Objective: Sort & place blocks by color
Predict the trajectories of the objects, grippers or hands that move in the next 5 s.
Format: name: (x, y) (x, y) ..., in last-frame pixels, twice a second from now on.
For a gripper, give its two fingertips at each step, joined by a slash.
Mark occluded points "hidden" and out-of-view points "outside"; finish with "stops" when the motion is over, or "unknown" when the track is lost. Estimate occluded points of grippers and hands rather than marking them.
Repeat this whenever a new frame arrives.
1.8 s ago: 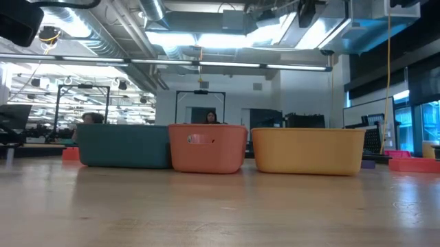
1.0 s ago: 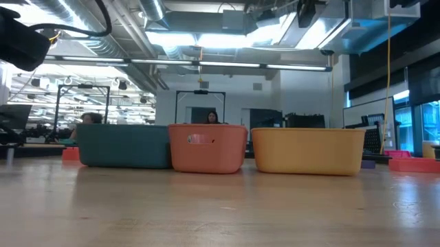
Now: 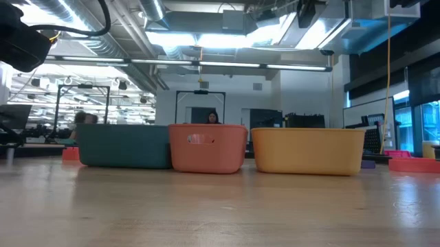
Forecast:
robot's left gripper: outside outside outside outside (144, 27)/(146, 14) outside outside outside outside outside outside

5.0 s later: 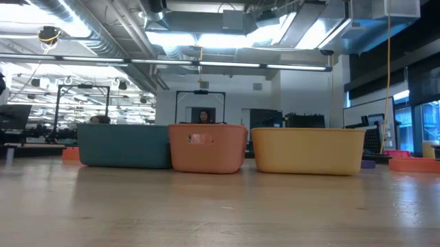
robot's right gripper: outside outside outside (281, 4)/(283, 12) outside outside/(273, 6) (280, 89)/(281, 93) (271, 135)/(273, 136) (266, 144)/(269, 145) (297, 153)/(297, 152) (290, 150)/(289, 149)

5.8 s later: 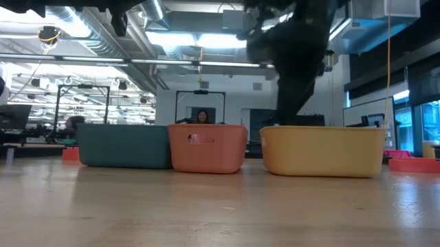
red block: (76, 154) (76, 154) (76, 154) (76, 154) (76, 154) (76, 154) (76, 154) (76, 154) (76, 154) (76, 154) (82, 147)
robot's left gripper: outside outside outside outside outside outside outside (118, 80)/(129, 75) (80, 134)/(98, 133) (83, 145)/(100, 145) (79, 155)/(96, 156)
robot's right gripper: (278, 120)/(282, 125) (299, 52)/(306, 78) outside outside outside outside stops

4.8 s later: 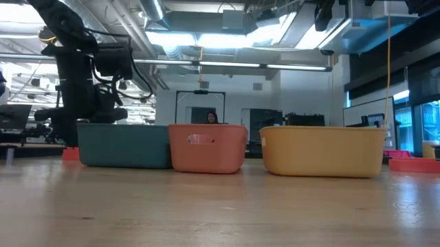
red block: (76, 154) (91, 137) (102, 123) hidden hidden (153, 2) hidden hidden hidden hidden hidden
robot's left gripper: (82, 151)/(99, 152) (79, 156)/(93, 157) (119, 105)/(127, 101) outside outside outside (144, 67)/(140, 61) (147, 137)/(141, 137) (153, 149)/(147, 151) (154, 132)/(149, 130) (188, 2)/outside

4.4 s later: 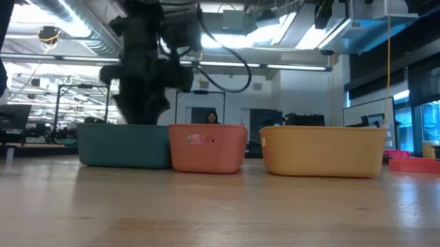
long red block: (415, 165) (415, 165) (415, 165) (415, 165) (415, 165) (415, 165) (415, 165) (417, 164) (421, 163) (425, 163) (420, 162)
robot's left gripper: (152, 144)/(146, 143) (188, 33)/(188, 19) outside outside outside outside outside outside outside stops
robot's right gripper: outside outside outside outside outside outside/(282, 8) (310, 27)/(316, 47) (413, 113)/(414, 117) (425, 153)/(413, 150) (430, 168)/(413, 161) (433, 174)/(416, 166)

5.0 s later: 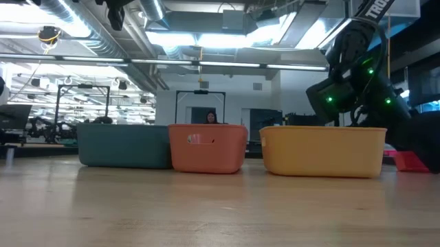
long red block: (420, 162) (418, 139) (278, 14) (234, 1) (238, 8) (238, 7) (238, 7) (238, 7) (238, 6) (236, 4) (236, 2)
robot's left gripper: outside outside outside outside outside outside outside (161, 7)/outside (178, 11)/outside (217, 21)/(217, 5) (235, 16)/outside
robot's right gripper: (433, 174)/(416, 166) (421, 147)/(417, 145) (261, 14)/(262, 26) outside (231, 2)/(232, 12) (231, 2)/(232, 12) (231, 2)/(232, 12) (231, 2)/(232, 12) (231, 1)/(232, 11) outside/(231, 7) outside/(230, 3)

